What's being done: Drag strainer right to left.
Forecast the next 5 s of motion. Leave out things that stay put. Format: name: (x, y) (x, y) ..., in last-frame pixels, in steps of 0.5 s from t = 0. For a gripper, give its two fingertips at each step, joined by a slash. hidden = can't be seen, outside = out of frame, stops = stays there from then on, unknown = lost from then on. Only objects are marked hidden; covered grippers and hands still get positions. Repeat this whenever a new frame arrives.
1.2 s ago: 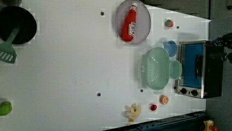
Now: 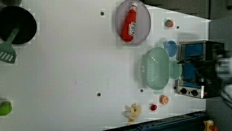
green oval strainer: (155, 69) (155, 69) (155, 69) (149, 70) (142, 71) (131, 69) (119, 70) (112, 72) (104, 71) (94, 70) (88, 72)
black robot gripper: (178, 63)/(186, 81) (154, 68)/(158, 84) (148, 66)/(149, 82) (142, 66)/(143, 83) (134, 66)/(135, 83) (121, 63)/(123, 81) (107, 64)/(110, 82) (99, 65)/(102, 84) (89, 64)/(92, 83) (78, 62)/(80, 82) (80, 66)/(85, 86)

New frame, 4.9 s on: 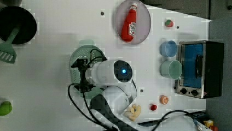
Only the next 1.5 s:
black robot gripper: (71, 67)/(74, 86) (108, 65)/(118, 84) outside outside

